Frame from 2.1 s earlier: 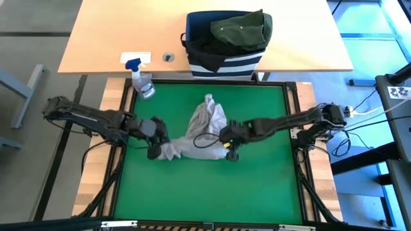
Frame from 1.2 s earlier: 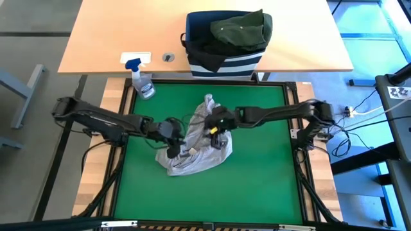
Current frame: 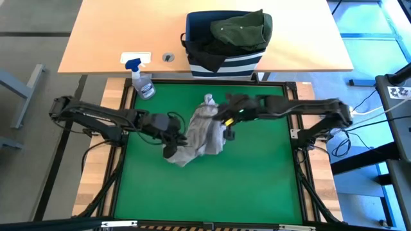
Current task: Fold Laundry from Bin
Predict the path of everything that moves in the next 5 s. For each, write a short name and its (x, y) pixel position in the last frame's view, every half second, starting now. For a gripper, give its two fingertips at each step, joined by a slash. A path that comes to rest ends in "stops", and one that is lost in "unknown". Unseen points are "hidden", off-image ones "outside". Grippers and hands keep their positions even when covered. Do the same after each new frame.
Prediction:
gray t-shirt: (199, 133) (200, 132) (202, 131) (203, 130) (208, 125) (209, 111) (209, 115) (209, 128) (207, 131) stops
robot's left gripper: (188, 139)/(188, 143) (201, 138)/(202, 145) (212, 137)/(215, 143) (215, 128)/(218, 134) (207, 133)/(207, 133) (171, 76)/(171, 76) (177, 95)/(177, 95) (178, 126)/(178, 126) (174, 146)/(174, 147) stops
robot's right gripper: (214, 117)/(214, 117) (220, 106)/(220, 105) (220, 101)/(221, 101) (220, 102)/(220, 102) (232, 97)/(232, 97) (256, 84)/(256, 84) (237, 103)/(237, 102) (220, 121)/(220, 121) (225, 149)/(226, 148) (223, 138)/(223, 129) (219, 135)/(218, 127)

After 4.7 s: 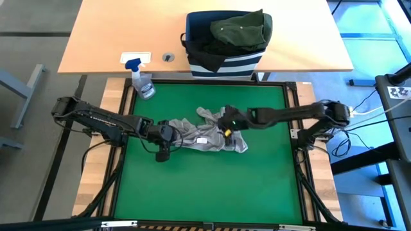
gray t-shirt: (208, 132) (208, 133) (209, 132) (214, 123) (204, 119) (199, 125) (196, 128) (196, 128) (196, 127) (203, 118) (220, 109)
robot's left gripper: (175, 145)/(175, 145) (175, 145)/(175, 145) (171, 143)/(171, 144) (177, 124)/(177, 124) (170, 93)/(170, 94) (172, 94)/(172, 94) (173, 95)/(173, 95) (173, 94)/(173, 94) (173, 94)/(173, 94) (172, 92)/(172, 92) (171, 80)/(171, 80)
robot's right gripper: (217, 132)/(217, 123) (219, 136)/(218, 129) (226, 128)/(225, 127) (244, 110)/(244, 109) (245, 99)/(245, 97) (238, 111)/(239, 103) (213, 125)/(213, 117) (195, 126)/(195, 118) (192, 121)/(192, 119) (235, 108)/(235, 108) (271, 94)/(271, 94)

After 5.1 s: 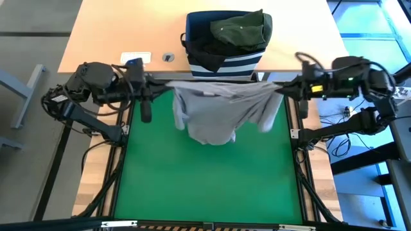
gray t-shirt: (223, 108) (221, 101) (219, 94) (217, 109) (216, 138) (218, 154) stops
robot's left gripper: (174, 87)/(174, 87) (170, 68)/(170, 68) (170, 48)/(170, 48) (168, 107)/(168, 107) (156, 84)/(156, 84) (177, 95)/(177, 95) (177, 93)/(177, 93) (172, 88)/(175, 93) (168, 117)/(171, 121) (166, 114)/(171, 117) (170, 115)/(174, 118)
robot's right gripper: (275, 89)/(275, 88) (281, 75)/(281, 74) (266, 55)/(266, 55) (279, 99)/(279, 98) (295, 93)/(294, 92) (262, 99)/(262, 98) (253, 97)/(253, 96) (254, 94)/(259, 91) (240, 124)/(243, 119) (240, 136)/(244, 130) (240, 135)/(243, 130)

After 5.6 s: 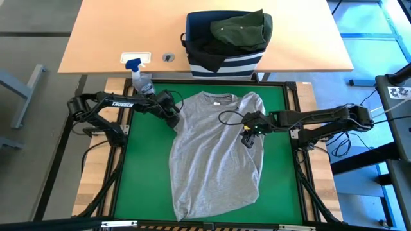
robot's left gripper: (173, 117)/(174, 118) (155, 106)/(155, 106) (150, 112)/(152, 114) (154, 114)/(157, 117) (162, 111)/(164, 114) (162, 112)/(164, 115) (153, 111)/(156, 114) (152, 115)/(155, 117) (151, 115)/(154, 118) (138, 115)/(140, 119) (149, 115)/(151, 118)
robot's right gripper: (240, 134)/(243, 128) (242, 133)/(246, 127) (242, 133)/(245, 127) (241, 133)/(245, 127) (241, 133)/(244, 127) (241, 133)/(244, 127) (248, 135)/(251, 129) (251, 135)/(254, 129) (252, 135)/(255, 130) stops

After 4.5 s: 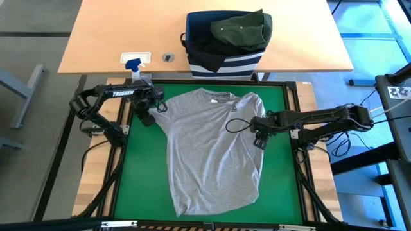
robot's left gripper: (138, 115)/(140, 119) (149, 115)/(151, 118) (147, 118)/(150, 121) (130, 119)/(132, 123) (151, 123)/(154, 126) (155, 133)/(158, 136) (145, 148)/(148, 150) (153, 134)/(156, 137) (145, 143)/(148, 145) (137, 147)/(140, 150) (152, 132)/(155, 135)
robot's right gripper: (258, 134)/(261, 128) (254, 134)/(258, 128) (254, 134)/(257, 128) (254, 133)/(257, 127) (252, 136)/(256, 130) (246, 134)/(250, 128) (247, 135)/(250, 129) (247, 134)/(250, 128) (247, 134)/(250, 128) (249, 134)/(251, 128) (240, 132)/(243, 126)

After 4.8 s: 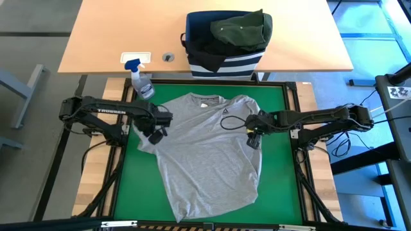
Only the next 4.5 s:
gray t-shirt: (205, 151) (205, 151) (202, 147) (203, 144) (203, 141) (203, 141) (203, 142) (203, 136) (203, 132) (203, 132)
robot's left gripper: (145, 129)/(148, 132) (166, 137)/(169, 140) (155, 128)/(158, 130) (176, 122)/(178, 125) (177, 176)/(176, 182) (168, 197)/(166, 206) (171, 193)/(171, 194) (173, 157)/(173, 157) (174, 166)/(174, 171) (173, 172)/(172, 178)
robot's right gripper: (246, 134)/(249, 127) (238, 134)/(241, 128) (253, 143)/(255, 137) (249, 154)/(250, 148) (247, 188)/(245, 180) (241, 192)/(239, 183) (242, 189)/(241, 188) (238, 158)/(239, 157) (244, 169)/(245, 160) (241, 178)/(240, 168)

